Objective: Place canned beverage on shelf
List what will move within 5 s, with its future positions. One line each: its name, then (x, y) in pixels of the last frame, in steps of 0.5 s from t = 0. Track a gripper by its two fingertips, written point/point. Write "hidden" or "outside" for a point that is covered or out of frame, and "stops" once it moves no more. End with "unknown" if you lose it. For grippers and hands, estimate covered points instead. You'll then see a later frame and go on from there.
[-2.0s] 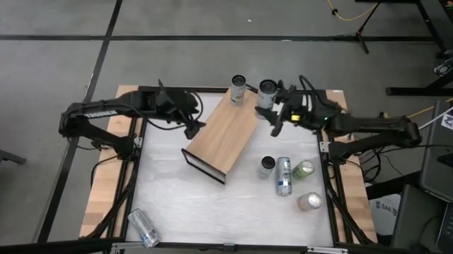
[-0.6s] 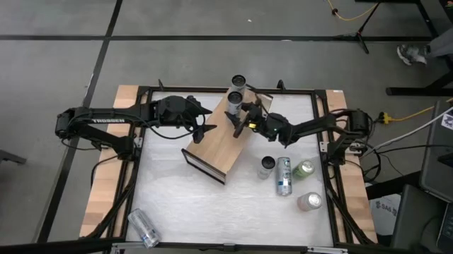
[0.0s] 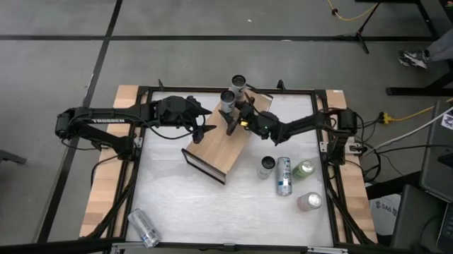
robot's right gripper: (220, 108)/(227, 100) (219, 108)/(226, 99) (218, 111)/(226, 101) (218, 111)/(226, 101) (218, 112)/(225, 102) (218, 112)/(226, 102) (218, 114)/(225, 103) (218, 113)/(225, 103) (218, 115)/(226, 104) (217, 117)/(227, 103) (221, 120)/(229, 105)

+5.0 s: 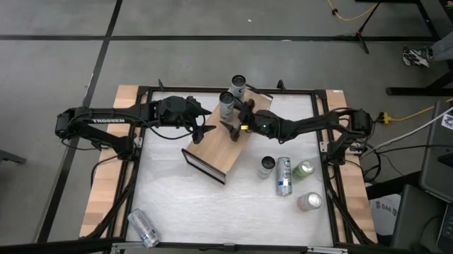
robot's left gripper: (212, 114)/(216, 126) (212, 114)/(216, 126) (212, 115)/(216, 127) (197, 152)/(203, 156) (162, 205)/(175, 205) (134, 225)/(149, 229) (132, 228)/(147, 232) (138, 226)/(152, 229) (134, 228)/(149, 232) (140, 224)/(154, 227) (135, 227)/(150, 230)
robot's right gripper: (221, 120)/(229, 105) (223, 118)/(232, 104) (234, 118)/(243, 102) (240, 140)/(246, 122) (242, 160)/(244, 140) (244, 172)/(245, 151) stops

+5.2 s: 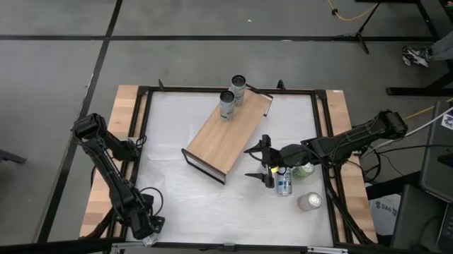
silver can with black lid: (143, 227) (143, 227) (144, 227) (148, 225) (154, 221) (159, 220) (163, 220) (179, 218) (187, 205) (195, 182) (204, 157)
robot's left gripper: (135, 227)/(149, 231) (132, 228)/(147, 232) (135, 227)/(149, 230) (146, 221)/(160, 224) (157, 206)/(170, 209) (159, 205)/(172, 208) (165, 204)/(175, 206) (181, 203)/(190, 205) (186, 189)/(195, 191) (189, 174)/(198, 178) (201, 150)/(212, 155)

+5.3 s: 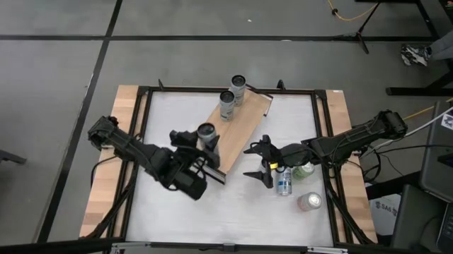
silver can with black lid: (209, 143) (215, 129) stops
robot's left gripper: (205, 128)/(217, 135) (212, 115)/(224, 121) (212, 115)/(224, 119) (211, 116)/(225, 121) (213, 117)/(227, 123) (213, 116)/(228, 121) (213, 111)/(229, 116) (214, 98)/(231, 106) (209, 82)/(225, 95) (182, 95)/(194, 108) (196, 113)/(206, 125)
robot's right gripper: (243, 172)/(244, 153) (241, 165)/(245, 146) (241, 164)/(245, 145) (241, 164)/(245, 145) (241, 164)/(245, 145) (241, 164)/(245, 145) (241, 164)/(245, 145) (241, 164)/(245, 145) (241, 164)/(245, 145) (233, 167)/(236, 148) (226, 157)/(231, 140)

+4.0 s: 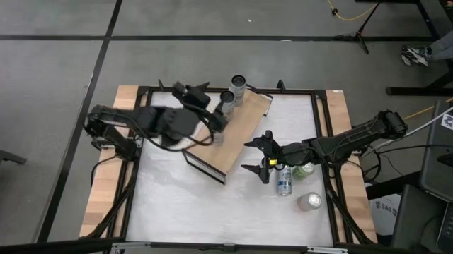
robot's left gripper: (209, 82)/(225, 95) (182, 95)/(194, 108) (196, 113)/(206, 125) (199, 113)/(208, 126) (199, 113)/(209, 125) (199, 114)/(209, 127) (201, 121)/(209, 134) (198, 118)/(207, 130) (199, 111)/(208, 123) (202, 116)/(211, 128) (202, 119)/(211, 132)
robot's right gripper: (241, 164)/(245, 145) (233, 167)/(236, 148) (226, 157)/(231, 140) (224, 157)/(228, 139) (221, 155)/(224, 138) (220, 151)/(224, 134) (220, 144)/(225, 128) (224, 145)/(229, 129) (224, 155)/(227, 138) (222, 152)/(226, 135) (221, 149)/(227, 133)

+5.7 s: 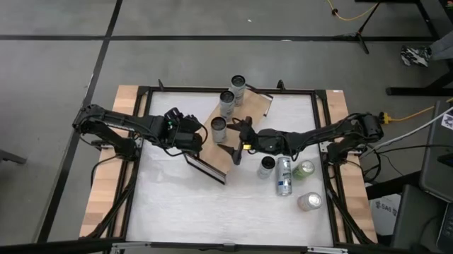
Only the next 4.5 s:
silver can with black lid: (219, 131) (218, 130) (219, 126) (217, 118) (214, 120) stops
robot's right gripper: (217, 143)/(224, 126) (215, 140)/(222, 125) (216, 131)/(222, 121) (212, 124)/(218, 116) (211, 125)/(217, 116) (211, 127)/(217, 116) (210, 129)/(218, 115) (211, 126)/(220, 112) (215, 124)/(223, 109) (230, 122)/(238, 107)

